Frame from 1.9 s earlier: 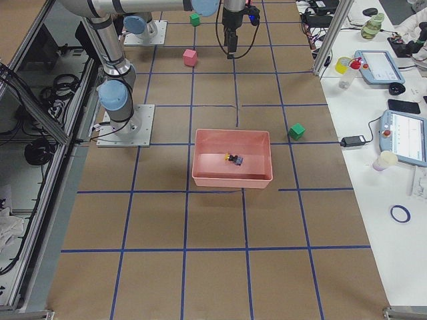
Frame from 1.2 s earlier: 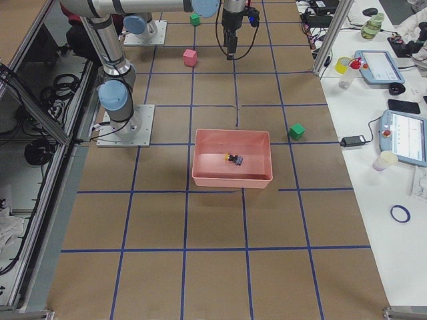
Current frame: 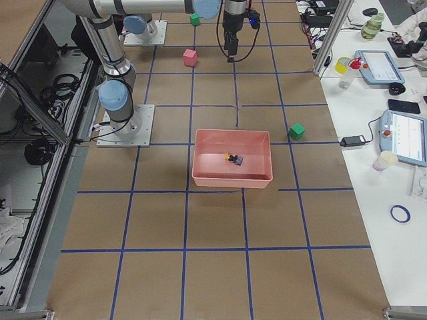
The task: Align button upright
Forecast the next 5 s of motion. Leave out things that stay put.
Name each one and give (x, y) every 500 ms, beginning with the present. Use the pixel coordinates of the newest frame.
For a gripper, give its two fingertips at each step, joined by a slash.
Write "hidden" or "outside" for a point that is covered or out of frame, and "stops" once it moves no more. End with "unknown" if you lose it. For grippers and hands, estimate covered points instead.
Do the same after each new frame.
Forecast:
robot's right gripper: (227, 51)/(230, 62) (227, 51)/(230, 63) (230, 56)/(232, 68) (238, 70)/(241, 83) (240, 87)/(243, 103) (250, 106)/(252, 122) (244, 123)/(244, 140) (242, 137)/(241, 154) (240, 140)/(238, 157) (236, 142)/(234, 159) (231, 145)/(228, 162)

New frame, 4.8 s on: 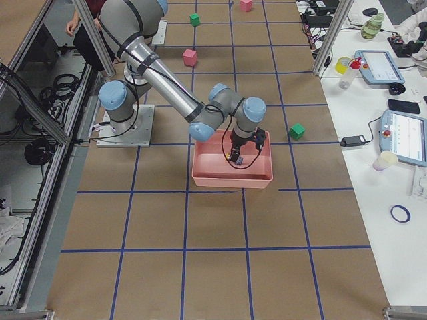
yellow-capped push button: (234, 159) (234, 159) (235, 158) (236, 156) (237, 154) (241, 139) (246, 116) (251, 92) (252, 78) (250, 70) (248, 65)
robot's right gripper: (233, 144)/(230, 161) (230, 147)/(227, 163) (231, 149)/(228, 164) (229, 157)/(228, 163) (232, 155)/(231, 161) (234, 143)/(232, 149) (243, 123)/(242, 128) (248, 94)/(248, 99) (249, 76)/(249, 80) (245, 69)/(246, 73) (244, 66)/(245, 70)

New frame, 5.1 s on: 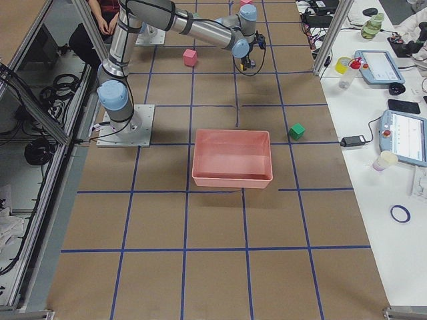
robot's left gripper: outside outside outside outside outside outside outside outside/(222, 4) (223, 7)/(224, 16) (226, 23)/(228, 31) (227, 39)/(232, 46)
robot's right gripper: (243, 66)/(245, 70) (242, 65)/(243, 69) (240, 66)/(241, 71) (240, 67)/(241, 71) (240, 65)/(241, 71) (242, 60)/(244, 69) (245, 60)/(248, 71) (250, 64)/(253, 76) (244, 58)/(246, 71) (238, 56)/(240, 68) (235, 54)/(237, 67)

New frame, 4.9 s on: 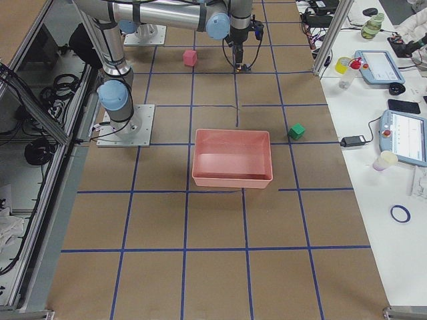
robot's left gripper: (227, 37)/(232, 45) (231, 48)/(237, 56) (238, 57)/(245, 65) (241, 58)/(246, 68) (242, 59)/(246, 69) (242, 60)/(246, 69) (243, 61)/(247, 68) (245, 62)/(247, 65) (246, 62)/(246, 63) (246, 62)/(246, 64) (244, 59)/(247, 66)
robot's right gripper: (236, 54)/(237, 67) (235, 54)/(236, 67) (234, 47)/(235, 61) (231, 45)/(233, 58) (231, 47)/(232, 60) (232, 46)/(234, 59) (232, 47)/(234, 59) (232, 47)/(233, 59) (233, 44)/(233, 55) (230, 41)/(230, 52) (228, 38)/(228, 51)

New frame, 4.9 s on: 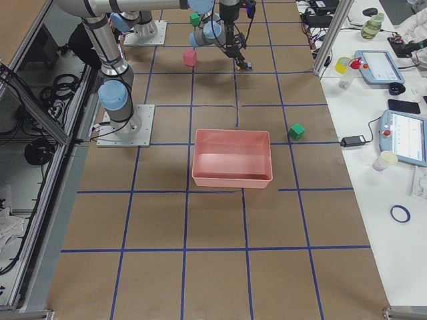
yellow-capped push button: (245, 66) (245, 66) (245, 66) (245, 66) (245, 65) (245, 63) (244, 59) (238, 62) (233, 65) (234, 67) (235, 69)
robot's left gripper: (244, 59)/(247, 66) (243, 59)/(246, 67) (241, 61)/(243, 68) (241, 62)/(243, 68) (241, 63)/(243, 68) (245, 59)/(247, 63) (241, 56)/(242, 60) (232, 57)/(235, 61) (229, 61)/(233, 65) (230, 61)/(235, 65) (231, 52)/(240, 60)

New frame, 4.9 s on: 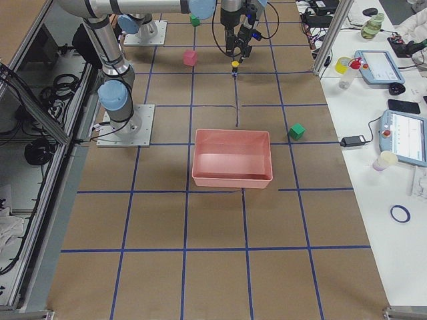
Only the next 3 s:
robot's left gripper: (231, 54)/(240, 61) (231, 31)/(238, 39) outside/(227, 5) outside outside stops

